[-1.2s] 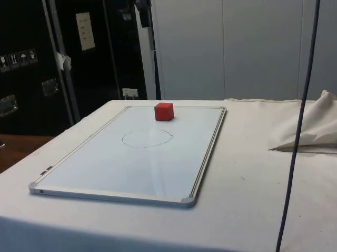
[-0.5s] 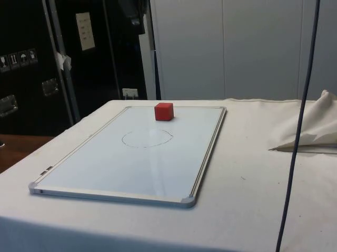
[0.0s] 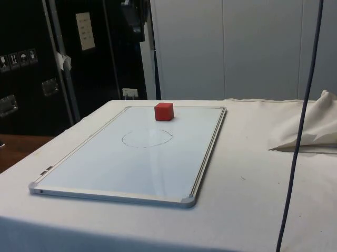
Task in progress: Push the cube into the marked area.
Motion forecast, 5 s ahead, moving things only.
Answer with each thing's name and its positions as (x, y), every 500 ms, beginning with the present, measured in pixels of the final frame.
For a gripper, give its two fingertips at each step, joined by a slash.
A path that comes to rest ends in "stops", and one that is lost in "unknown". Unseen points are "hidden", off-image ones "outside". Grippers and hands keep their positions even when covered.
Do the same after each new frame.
red cube: (164, 112) (164, 112) (164, 112) (164, 112) (164, 112) (164, 112) (164, 112) (163, 112) (160, 113) (156, 116) (151, 121)
robot gripper: (140, 41)/(142, 40) (150, 55)/(151, 54) (159, 68)/(161, 67) (164, 73)/(166, 72) (169, 79)/(170, 78) (172, 90)/(173, 89) (171, 96)/(172, 95) (168, 102)/(169, 101) (162, 106)/(163, 105) (157, 109)/(158, 108) (151, 113)/(153, 112)

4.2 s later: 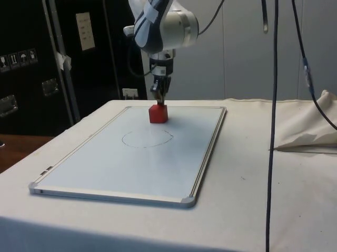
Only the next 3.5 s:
red cube: (158, 114) (154, 118) (149, 122) (147, 125) (147, 126) stops
robot gripper: (160, 107)/(161, 106) (155, 111)/(156, 110) (149, 115)/(151, 114) (147, 113)/(149, 112) (147, 107)/(149, 106) (147, 102)/(149, 100) (144, 94)/(146, 93) (139, 85)/(141, 84)

